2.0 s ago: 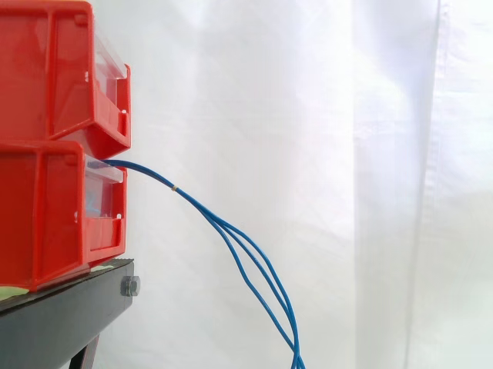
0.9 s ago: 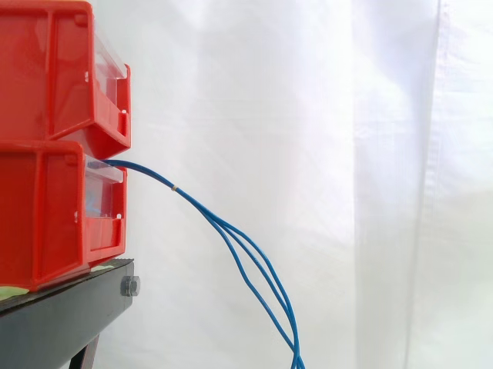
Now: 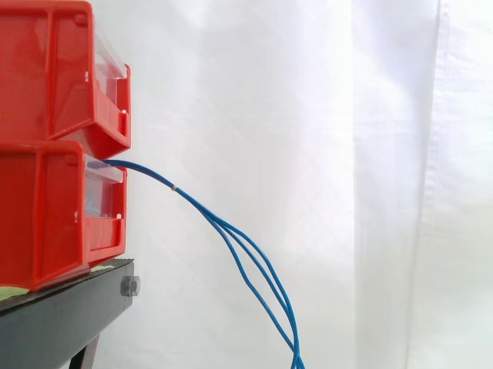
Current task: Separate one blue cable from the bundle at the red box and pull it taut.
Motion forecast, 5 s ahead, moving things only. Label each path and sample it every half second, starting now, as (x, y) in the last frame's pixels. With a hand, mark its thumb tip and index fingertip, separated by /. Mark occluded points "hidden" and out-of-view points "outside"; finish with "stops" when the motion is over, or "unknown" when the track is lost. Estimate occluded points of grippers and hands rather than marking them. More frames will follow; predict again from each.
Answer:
five-fingered robot hand: outside (491, 46)/(414, 128) (466, 81)/(375, 158) (426, 120)/(336, 193) (386, 158)/(298, 228) (341, 196)/(254, 263) (296, 224)/(210, 289) (280, 231)/(196, 293) (269, 232)/(187, 291) (268, 228)/(186, 287) (266, 221)/(184, 280)

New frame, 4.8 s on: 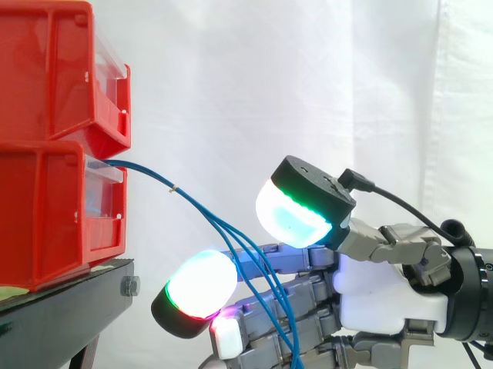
five-fingered robot hand: (267, 221)/(185, 281) (266, 219)/(184, 278) (266, 219)/(183, 277) (263, 220)/(188, 261) (256, 205)/(182, 245) (242, 195)/(171, 238) (236, 181)/(167, 235) (227, 187)/(157, 243) (218, 192)/(148, 248) (218, 179)/(150, 236) (218, 176)/(152, 230)

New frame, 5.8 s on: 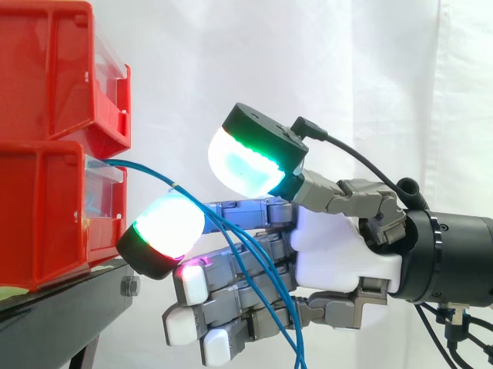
blue cable with yellow marker: (228, 238) (229, 237) (231, 236) (234, 233) (242, 229) (241, 229) (240, 228) (246, 225) (244, 224) (242, 220) (251, 218)
plain blue cable: (235, 228) (236, 226) (238, 226) (241, 223) (247, 216) (247, 217) (245, 216) (251, 211) (248, 211) (245, 208) (255, 201)
plain blue cable: (233, 230) (235, 229) (236, 228) (238, 227) (244, 220) (244, 220) (244, 218) (250, 214) (247, 213) (243, 210) (253, 203)
five-fingered robot hand: (218, 170)/(155, 220) (215, 186)/(159, 220) (215, 186)/(166, 221) (211, 194)/(171, 218) (214, 186)/(178, 210) (219, 185)/(178, 210) (216, 187)/(180, 208) (215, 170)/(181, 202) (210, 181)/(179, 199) (206, 173)/(177, 191) (210, 156)/(184, 186)

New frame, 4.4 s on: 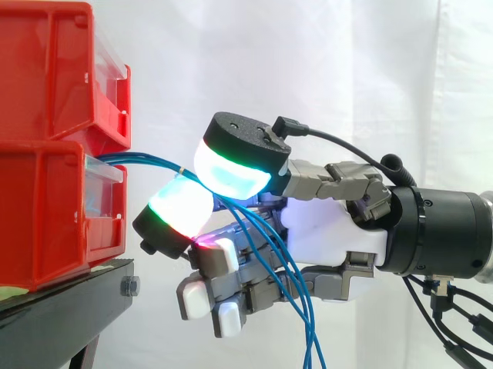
blue cable with yellow marker: (240, 220) (249, 218) (253, 217) (253, 217) (252, 216) (256, 217) (263, 219) (259, 214) stops
plain blue cable: (243, 209) (253, 202) (256, 199) (256, 200) (255, 200) (256, 201) (257, 203) (259, 204) (261, 205) stops
plain blue cable: (241, 211) (251, 205) (254, 203) (253, 204) (252, 205) (252, 207) (255, 207) (263, 211) stops
five-fingered robot hand: (205, 177)/(176, 192) (209, 159)/(183, 187) (211, 155)/(187, 185) (210, 160)/(190, 184) (210, 164)/(192, 184) (211, 167)/(193, 184) (214, 167)/(193, 184) (205, 160)/(191, 187) (210, 155)/(195, 188) (218, 172)/(200, 188) (215, 161)/(200, 188)

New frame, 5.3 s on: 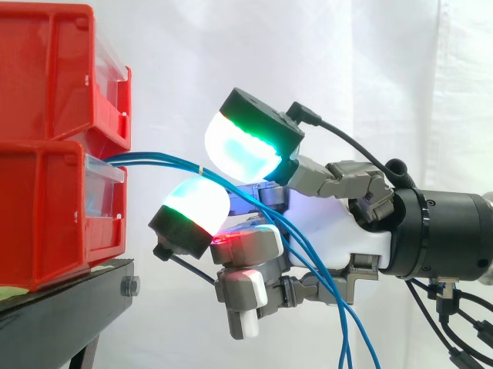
blue cable with yellow marker: (261, 211) (250, 217) (255, 216) (246, 220) (226, 229) (213, 234) (214, 234) (214, 234) (213, 234) (212, 234) (208, 235)
five-fingered robot hand: (214, 155)/(200, 188) (222, 182)/(201, 189) (223, 168)/(202, 188) (224, 181)/(203, 187) (217, 175)/(202, 186) (204, 145)/(200, 184) (208, 160)/(199, 183) (210, 158)/(200, 182) (204, 159)/(201, 183) (200, 134)/(202, 182) (201, 153)/(200, 183)

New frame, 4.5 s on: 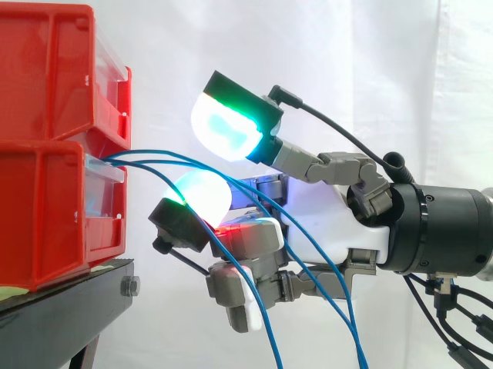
blue cable with yellow marker: (212, 234) (208, 235) (206, 236) (205, 236) (204, 236) (204, 237) (197, 239) (186, 241) (174, 243) (171, 244) (169, 244)
plain blue cable: (266, 198) (263, 200) (262, 204) (264, 203) (264, 203) (264, 203) (262, 206) (251, 213) (242, 221) (247, 220) (248, 221)
five-fingered robot hand: (200, 134)/(202, 182) (201, 153)/(200, 183) (217, 164)/(198, 183) (211, 160)/(200, 182) (204, 148)/(200, 182) (199, 134)/(200, 182) (200, 150)/(197, 183) (208, 167)/(194, 183) (213, 162)/(193, 183) (205, 154)/(195, 183) (209, 152)/(195, 182)

